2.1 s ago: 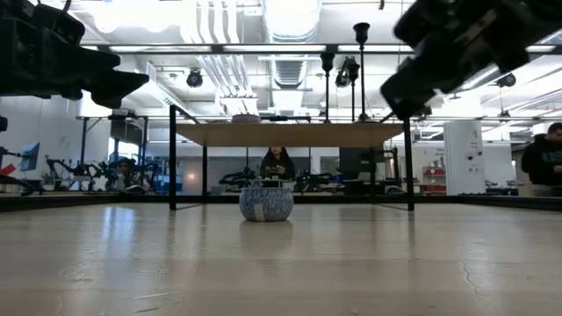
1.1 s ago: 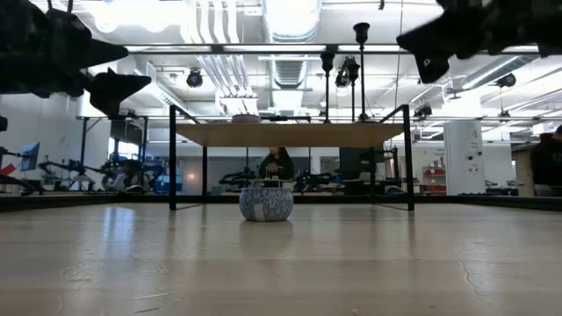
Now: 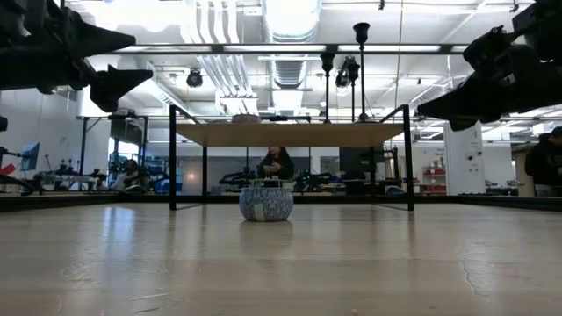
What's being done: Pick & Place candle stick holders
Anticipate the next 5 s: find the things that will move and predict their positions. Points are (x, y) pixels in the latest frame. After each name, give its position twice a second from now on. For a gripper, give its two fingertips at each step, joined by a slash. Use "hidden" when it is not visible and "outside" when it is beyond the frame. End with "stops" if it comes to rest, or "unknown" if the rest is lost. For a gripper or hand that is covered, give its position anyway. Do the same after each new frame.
robot's left gripper: (154, 80)/(139, 53) (165, 78)/(151, 62) (203, 72)/(187, 53) (233, 109)/(220, 92) (246, 139)/(231, 118) (254, 150)/(245, 128) (260, 161)/(251, 138) (264, 179)/(257, 165) (274, 197)/(264, 193) (270, 206)/(261, 211) (271, 205)/(262, 210)
robot's right gripper: (417, 111)/(417, 111) (421, 126)/(421, 126) stops

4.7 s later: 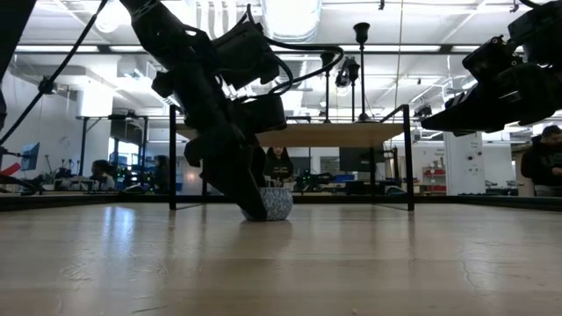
blue and white ceramic candle holder: (266, 204) (266, 204) (267, 203) (268, 203) (266, 175) (263, 140) (254, 112) (234, 95) (218, 101) (213, 116) (213, 118)
robot's left gripper: (270, 206)/(260, 212) (272, 204)/(263, 209) (275, 203)/(266, 207) (275, 203)/(267, 206) (289, 192)/(285, 190) (283, 162)/(275, 157) (250, 119)/(238, 110) (232, 91)/(225, 82) (221, 107)/(218, 102) (219, 120)/(218, 118) (217, 123)/(218, 118)

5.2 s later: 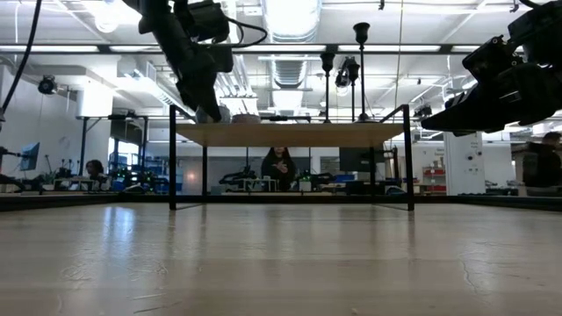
robot's left gripper: (216, 123)/(218, 118) (215, 128)/(218, 123) (213, 129)/(216, 123) (213, 129)/(217, 122) (220, 102)/(223, 91) (235, 32)/(241, 0) (246, 4)/outside outside outside outside outside

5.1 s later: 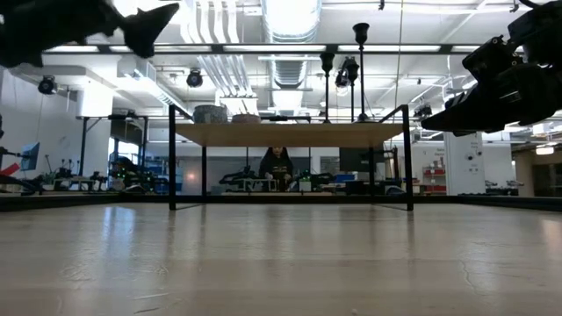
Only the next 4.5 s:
robot's left gripper: outside (151, 17)/outside (146, 71)/(113, 51) (146, 85)/(113, 66) stops
robot's right gripper: (421, 126)/(421, 126) (421, 126)/(421, 126) (421, 126)/(421, 126) (421, 126)/(421, 126) (421, 126)/(421, 126) (421, 126)/(421, 126) (440, 138)/(440, 138) (439, 97)/(439, 97) (442, 81)/(442, 82) (443, 76)/(443, 76)

